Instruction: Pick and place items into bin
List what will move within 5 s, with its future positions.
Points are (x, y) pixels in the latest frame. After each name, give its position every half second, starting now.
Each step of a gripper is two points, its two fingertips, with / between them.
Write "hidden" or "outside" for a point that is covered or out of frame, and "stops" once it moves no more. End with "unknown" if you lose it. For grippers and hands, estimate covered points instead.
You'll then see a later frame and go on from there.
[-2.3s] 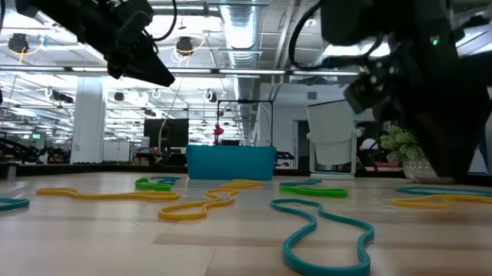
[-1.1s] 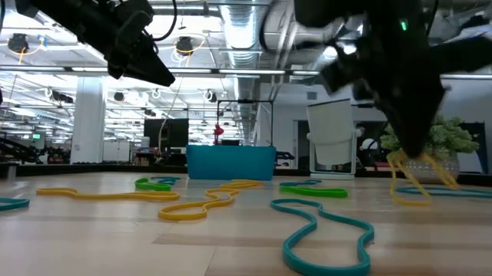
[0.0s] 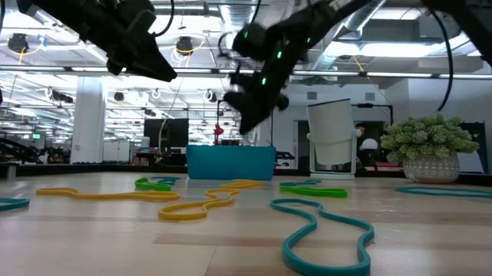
yellow rubber band: (242, 184) (242, 184) (242, 184) (242, 184) (242, 184) (242, 184) (241, 162) (232, 125) hidden hidden hidden
robot's left gripper: (171, 78)/(175, 76) (170, 80)/(174, 78) (171, 81)/(174, 78) (188, 104)/(190, 99) (235, 148)/(238, 146) (248, 187)/(253, 188) (236, 170)/(236, 170) (222, 73)/(222, 73) (231, 121)/(231, 121) (230, 145)/(230, 145) (231, 145)/(231, 145)
robot's right gripper: (240, 134)/(240, 134) (241, 161)/(242, 160) (240, 117)/(244, 117) (278, 47)/(281, 49) outside outside/(314, 4) (305, 17)/(306, 22) (300, 33)/(301, 36) (297, 37)/(299, 40) (295, 36)/(298, 39) (282, 25)/(285, 29)

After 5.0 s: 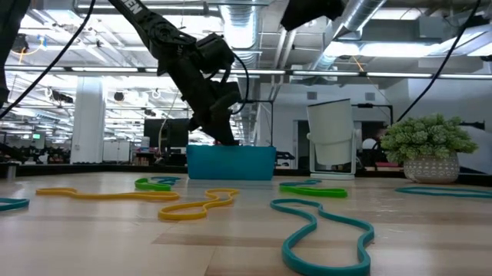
robot's left gripper: (231, 145)/(231, 145) (231, 145)/(233, 144) (240, 134)/(246, 129) (229, 99)/(227, 88) (196, 82)/(196, 81) (146, 31)/(148, 29) (132, 78)/(133, 74) (126, 89)/(126, 83) (127, 118)/(118, 108) (123, 194)/(113, 196) (116, 199)/(114, 199)
robot's right gripper: (282, 25)/(285, 29) (273, 17)/(277, 21) (274, 17)/(277, 21) (274, 17)/(277, 21) (273, 16)/(276, 20) (272, 15)/(275, 20) (269, 11)/(272, 16) (269, 11)/(272, 16) (268, 11)/(272, 16) outside/(263, 4) (260, 2)/(264, 8)

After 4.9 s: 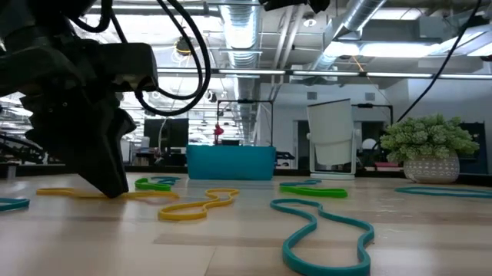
yellow rubber band: (108, 194) (128, 191) (149, 189) (157, 188) (157, 188) (157, 188) (159, 188) (183, 170) (238, 124) (250, 126) (251, 140)
robot's left gripper: (114, 199)/(109, 201) (147, 131)/(147, 131) (206, 35)/(206, 35) (213, 66)/(213, 66) (192, 5)/(192, 5) (185, 0)/(185, 0) (183, 3)/(183, 3) (182, 4)/(182, 4) (183, 5)/(183, 5) (180, 8)/(180, 8) (175, 8)/(175, 8)
robot's right gripper: (259, 1)/(264, 7) (260, 2)/(264, 8) (294, 35)/(297, 39) (291, 45)/(292, 52) (239, 131)/(242, 134) (195, 182)/(200, 181) (205, 194)/(206, 194) (210, 111)/(210, 111) (249, 66)/(249, 66) (249, 123)/(249, 123) (250, 121)/(253, 121)

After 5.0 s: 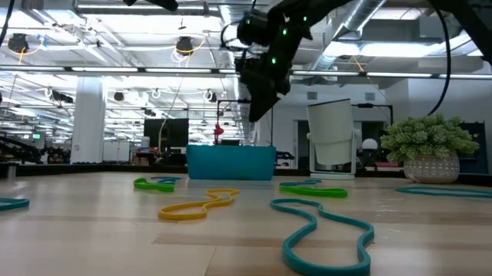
robot's left gripper: (175, 8)/(175, 8) outside (132, 26)/(132, 26) (185, 74)/(183, 71) (225, 142)/(221, 141) (235, 157)/(234, 157) (233, 159)/(232, 159) (233, 159)/(231, 159) (233, 159)/(231, 159) (233, 159)/(231, 160) (223, 167)/(222, 168)
robot's right gripper: (250, 121)/(253, 121) (255, 59)/(256, 61) (282, 47)/(280, 54) (288, 28)/(283, 37) (280, 21)/(275, 30) (275, 16)/(271, 25) (273, 13)/(269, 23) (273, 13)/(269, 23) (273, 13)/(269, 23) (273, 13)/(269, 23) (279, 17)/(277, 29)

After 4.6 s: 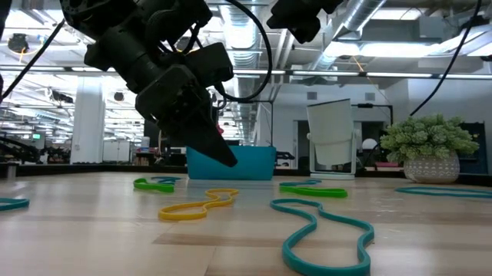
yellow rubber band: (198, 205) (198, 205) (198, 205) (198, 205) (198, 205) (198, 203) (204, 177) (217, 137) (223, 121) (225, 130) (227, 139)
robot's left gripper: (232, 159)/(231, 160) (221, 168)/(220, 169) (223, 166)/(222, 167) (223, 166)/(223, 166) (216, 184)/(215, 185) (211, 190)/(211, 191) (229, 136)/(229, 136) (231, 72)/(231, 72) (230, 85)/(230, 85) (230, 103)/(230, 103) (226, 131)/(227, 133)
robot's right gripper: (273, 14)/(269, 23) (276, 14)/(275, 27) (276, 14)/(275, 27) (276, 14)/(275, 27) outside (259, 3)/(258, 15) (265, 11)/(264, 23) (293, 25)/(291, 37) (329, 27)/(327, 39) (321, 26)/(320, 37) (307, 44)/(308, 51)

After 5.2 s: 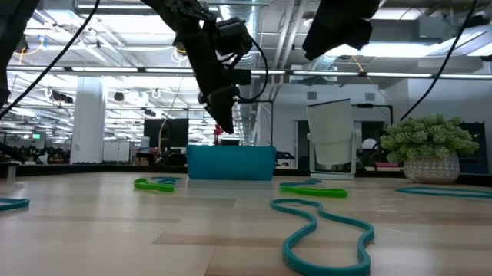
teal rubber band: (446, 192) (446, 192) (446, 192) (446, 192) (446, 192) (446, 192) (432, 186) (348, 146) (260, 107) (256, 140) (257, 144)
robot's left gripper: (226, 129)/(228, 131) (222, 58)/(224, 57) (179, 38)/(182, 36) (179, 62)/(180, 58) (179, 61)/(180, 57) (178, 62)/(180, 58) (178, 62)/(180, 58) (178, 62)/(180, 58) (181, 56)/(183, 53) stops
robot's right gripper: (305, 50)/(307, 57) (313, 116)/(316, 117) (356, 130)/(356, 130) (408, 168)/(409, 168) (406, 181)/(409, 180) (406, 194)/(408, 193) (406, 203)/(406, 203) (313, 90)/(313, 90) (256, 64)/(256, 64) (252, 123)/(252, 123) (256, 140)/(259, 140)

